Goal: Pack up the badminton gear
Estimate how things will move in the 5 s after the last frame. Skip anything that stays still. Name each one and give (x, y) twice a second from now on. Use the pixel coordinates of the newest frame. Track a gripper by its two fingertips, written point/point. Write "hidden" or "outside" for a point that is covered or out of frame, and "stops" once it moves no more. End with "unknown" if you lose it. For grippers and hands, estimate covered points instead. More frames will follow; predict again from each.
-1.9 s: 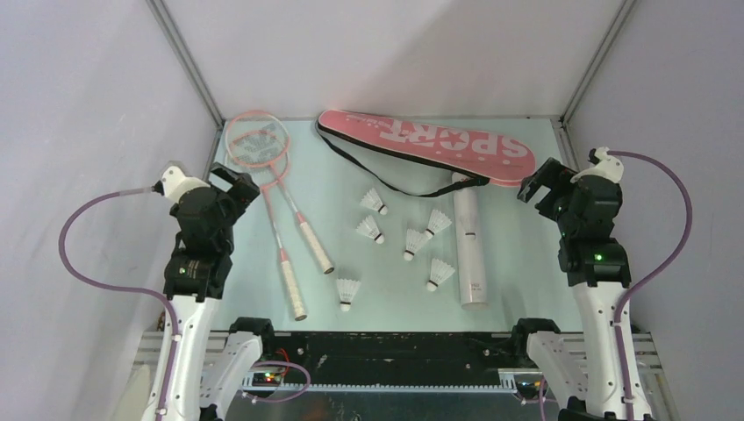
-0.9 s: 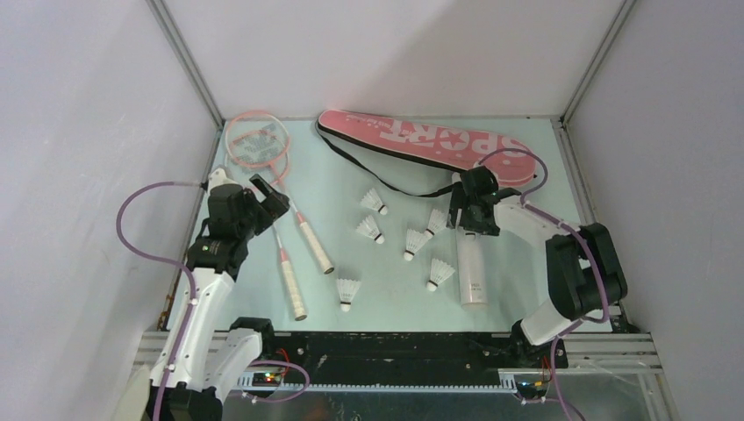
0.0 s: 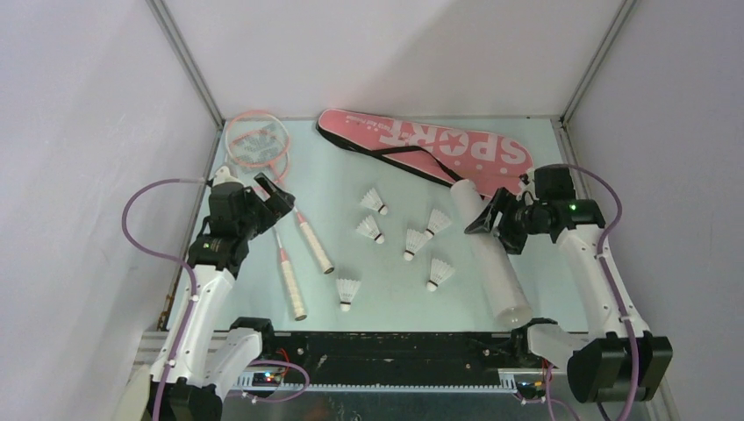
white shuttlecock tube: (491, 252) (478, 256) (452, 203) (449, 170) (436, 173) (415, 185) (405, 190) (401, 193) (396, 192) (385, 197) (374, 215)
clear round tube lid: (462, 185) (425, 171) (423, 112) (450, 72) (429, 78) (386, 97) (374, 102) (371, 104) (374, 107) (380, 125) (399, 174)
robot's left gripper: (267, 216)/(291, 197) (282, 207)/(305, 189) (309, 193)/(328, 187) (329, 193)/(346, 196) (340, 183)/(356, 191) (357, 147)/(370, 163) (370, 144)/(387, 152) (388, 148)/(404, 155) (394, 149)/(407, 156) (397, 166)/(395, 183) (400, 189)/(402, 214)
robot's right gripper: (468, 231)/(485, 245) (453, 240)/(467, 243) (421, 201)/(442, 187) (442, 149)/(473, 154) (430, 156)/(459, 154) (397, 184)/(424, 172) (388, 187)/(415, 176) (385, 189)/(413, 178) (384, 195)/(419, 181) (425, 232)/(453, 203) (435, 258)/(456, 219)

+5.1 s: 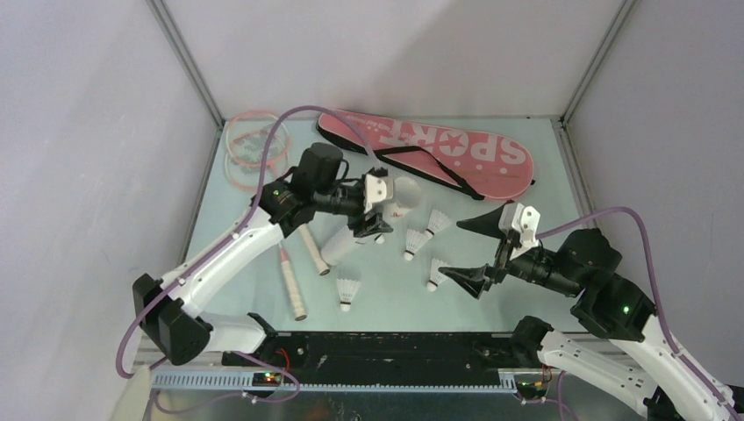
white shuttlecock tube: (371, 221) (367, 230) (368, 233) (369, 233) (366, 232) (358, 232) stops
clear round tube lid: (406, 192) (413, 224) (416, 229) (417, 229) (444, 219) (488, 199) (495, 258) stops
white shuttlecock: (439, 274) (439, 274) (439, 274) (439, 274) (439, 274) (439, 274) (439, 274) (439, 274) (440, 274) (440, 267) (436, 218)
robot's left gripper: (393, 203)/(394, 229) (393, 222)/(389, 249) (396, 226)/(392, 253) (395, 225)/(391, 252) (395, 222)/(393, 249) (381, 213)/(385, 239) (372, 208)/(379, 234) (368, 206)/(376, 232) (368, 210)/(375, 236) (369, 210)/(376, 237) (378, 213)/(383, 239)
robot's right gripper: (437, 266)/(454, 223) (422, 274)/(427, 231) (406, 266)/(407, 238) (407, 242)/(407, 242) (436, 236)/(437, 236) (484, 194)/(484, 194) (484, 254)/(488, 255) (441, 246)/(472, 244) (424, 267)/(442, 261) (433, 264)/(433, 264) (434, 218)/(434, 218)

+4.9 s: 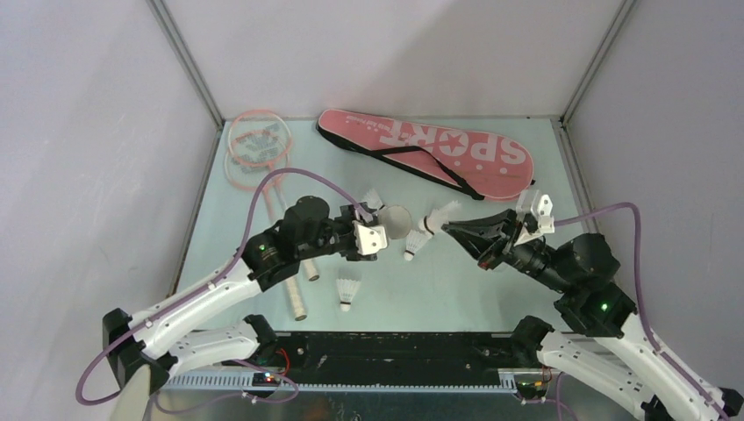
white shuttlecock: (439, 219) (409, 213) (401, 222) (399, 226) (399, 228) (397, 226) (394, 221) (396, 219) (396, 218) (402, 217) (403, 217)
white shuttlecock: (437, 223) hidden hidden hidden (437, 223) (437, 223) (437, 223) (437, 223) (448, 197) (449, 178) (413, 201)
robot's right gripper: (440, 222)/(440, 222) (404, 217)/(404, 217) (390, 223)/(390, 223) (382, 228)/(386, 223) (409, 234)/(429, 197) (439, 179)/(471, 173) (426, 210)/(452, 209) (432, 212)/(438, 211) (445, 192)/(445, 192) (448, 169)/(448, 169) (401, 195)/(401, 195)

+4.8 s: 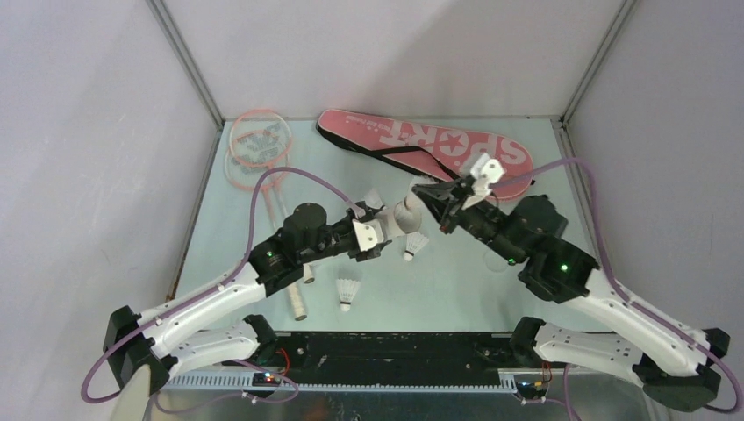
white shuttlecock: (416, 197) (407, 210) (403, 218) (403, 221) (402, 225) (400, 229) (398, 230) (398, 229) (398, 230) (389, 226) (383, 224)
robot's left gripper: (385, 215)/(392, 239) (384, 215)/(392, 240) (386, 218)/(393, 243) (385, 221)/(392, 246) (385, 223)/(391, 248) (385, 225)/(390, 250) (381, 225)/(387, 250) (384, 224)/(390, 249) (382, 225)/(388, 250) (374, 222)/(383, 247) (369, 221)/(379, 245)
robot's right gripper: (413, 186)/(413, 186) (397, 207)/(397, 207) (405, 206)/(405, 205) (398, 224)/(413, 210) (424, 218)/(449, 193) (410, 221)/(440, 202) (389, 222)/(420, 204) (397, 216)/(425, 193) (437, 194)/(470, 179) (414, 218)/(441, 214) (405, 232)/(417, 229)

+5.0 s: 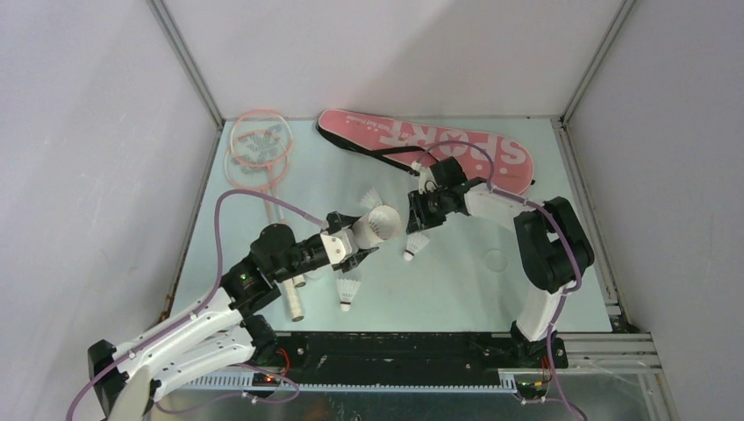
white shuttlecock: (414, 244) (418, 211) (397, 204) (385, 208) (384, 218) (383, 227) (385, 225) (377, 214) (371, 207) stops
robot's left gripper: (368, 220)/(378, 245) (368, 220)/(378, 244) (371, 217)/(381, 242) (368, 216)/(379, 240) (370, 220)/(380, 245) (373, 224)/(381, 249) (372, 222)/(381, 247) (361, 213)/(373, 237) (354, 208)/(368, 231) stops
robot's right gripper: (407, 232)/(414, 230) (413, 207)/(413, 207) (409, 185)/(409, 185) (385, 207)/(385, 207) (386, 214)/(386, 214) (373, 223)/(373, 223) (382, 233)/(396, 209) (428, 228)/(452, 193) (374, 274)/(387, 252) (342, 281)/(346, 261) (344, 285)/(344, 282)

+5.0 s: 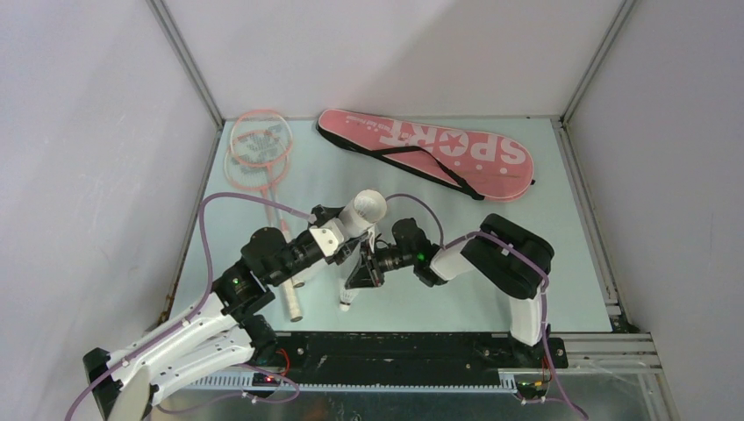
white shuttlecock tube: (339, 237) (341, 237) (346, 240) (348, 243) (348, 249) (348, 250) (348, 246) (338, 241) (329, 236) stops
white shuttlecock: (348, 293) (384, 226) (420, 196) (387, 217) (385, 234) (385, 239) (383, 225) (363, 214) (345, 204) stops
robot's left gripper: (352, 209)/(367, 231) (354, 210)/(368, 233) (363, 216)/(375, 240) (367, 222)/(376, 247) (370, 230)/(377, 255) (370, 232)/(376, 258) (367, 223)/(376, 247) (341, 202)/(358, 222) (336, 208)/(354, 228) stops
robot's right gripper: (345, 284)/(345, 283) (385, 226)/(385, 226) (417, 197)/(417, 197) (384, 219)/(384, 219) (380, 237)/(381, 237) (371, 239)/(373, 236) (409, 239)/(430, 200) (424, 184)/(461, 188) (350, 198)/(381, 196) (357, 217)/(379, 212) (375, 223)/(377, 223)

